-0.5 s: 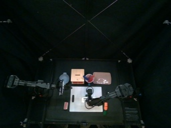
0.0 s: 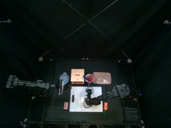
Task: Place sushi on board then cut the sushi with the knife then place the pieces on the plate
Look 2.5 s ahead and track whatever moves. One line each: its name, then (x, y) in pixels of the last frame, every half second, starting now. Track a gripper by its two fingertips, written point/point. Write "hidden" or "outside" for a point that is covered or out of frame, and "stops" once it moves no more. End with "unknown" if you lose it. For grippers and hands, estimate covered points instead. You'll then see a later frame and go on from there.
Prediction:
right gripper: (84, 101)/(84, 98) (84, 102)/(83, 97) (86, 99)/(85, 95) (89, 89)/(88, 85) (91, 82)/(88, 79) (90, 79)/(86, 77)

